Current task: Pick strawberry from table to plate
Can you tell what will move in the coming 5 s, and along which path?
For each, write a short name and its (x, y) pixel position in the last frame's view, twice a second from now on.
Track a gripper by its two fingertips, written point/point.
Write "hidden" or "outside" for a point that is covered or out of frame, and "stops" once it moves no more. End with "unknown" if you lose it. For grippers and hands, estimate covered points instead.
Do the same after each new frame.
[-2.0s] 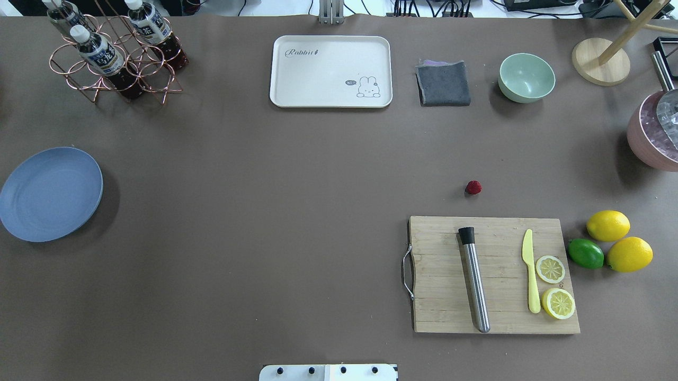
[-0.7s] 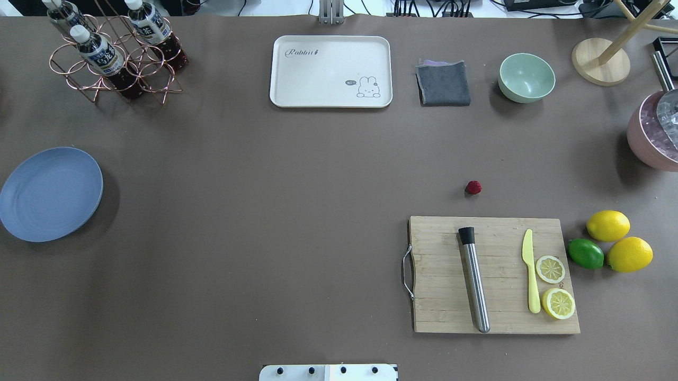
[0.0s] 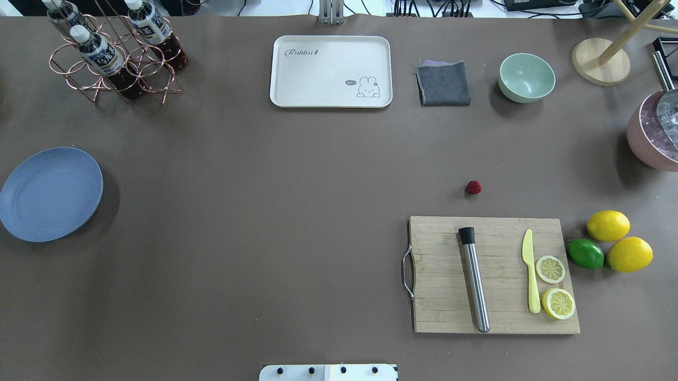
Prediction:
red strawberry: (474, 187) (474, 187) (474, 187) (474, 187) (474, 187) (474, 187) (474, 187) (474, 187) (473, 188) (465, 185) (461, 171)
robot's right gripper: outside outside outside (654, 132)/outside (553, 158)/(594, 160) (491, 179)/(528, 180) (461, 181)/(494, 182) (461, 185)/(486, 186) (464, 188)/(478, 189) (452, 184)/(465, 185) (445, 174)/(458, 175)

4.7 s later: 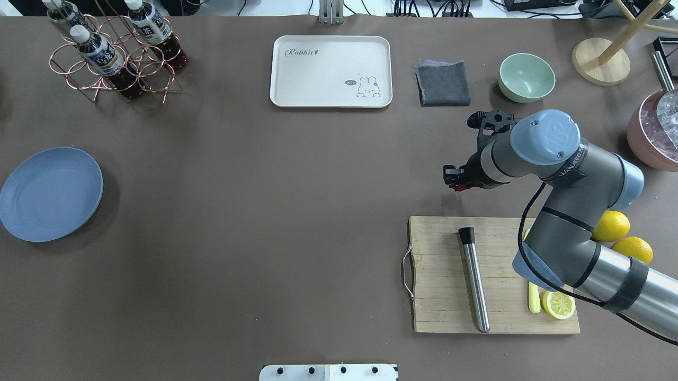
red strawberry: (461, 184) (461, 164) (461, 145) (461, 141) (462, 139) (462, 139) (460, 139) (459, 141) (446, 147) (425, 155) (398, 166)
blue plate: (51, 195) (51, 195) (51, 195) (51, 195) (51, 195) (72, 189) (191, 153) (279, 163) (318, 177) (333, 188) (342, 195)
robot's left gripper: outside outside outside outside/(8, 191) (5, 192)/(17, 196) (40, 179)/(41, 179) (145, 161)/(146, 160) (243, 173)/(244, 173) (289, 202)/(290, 202) (270, 181)/(289, 178) (158, 117)/(192, 111)
robot's right gripper: (449, 183)/(462, 184) (445, 164)/(459, 165) (450, 144)/(463, 146) (450, 139)/(464, 141) (451, 137)/(465, 139) (451, 137)/(465, 139) (450, 138)/(464, 140) (448, 139)/(463, 141) (439, 140)/(454, 142) (422, 147)/(437, 149) (388, 166)/(403, 168)

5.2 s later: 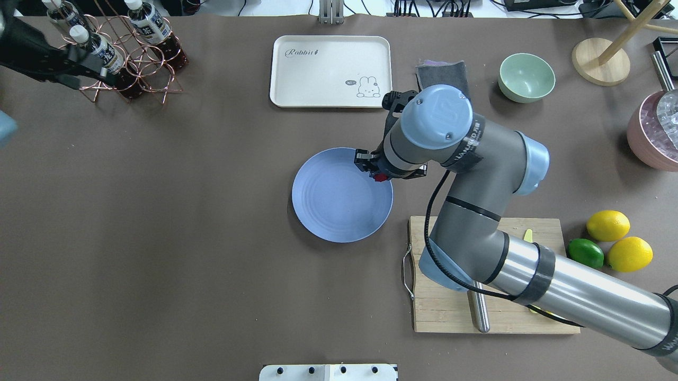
red strawberry: (379, 175) (356, 180) (345, 188) hidden (337, 195) stops
robot's left gripper: (80, 95)/(113, 93) outside outside outside outside outside outside outside outside outside outside
robot's right gripper: (372, 173)/(387, 175) (348, 178)/(362, 181) (336, 190)/(350, 192) (334, 195)/(347, 196) (324, 181)/(360, 185) (381, 122)/(420, 125) (523, 84)/(562, 80) (664, 104)/outside outside outside outside

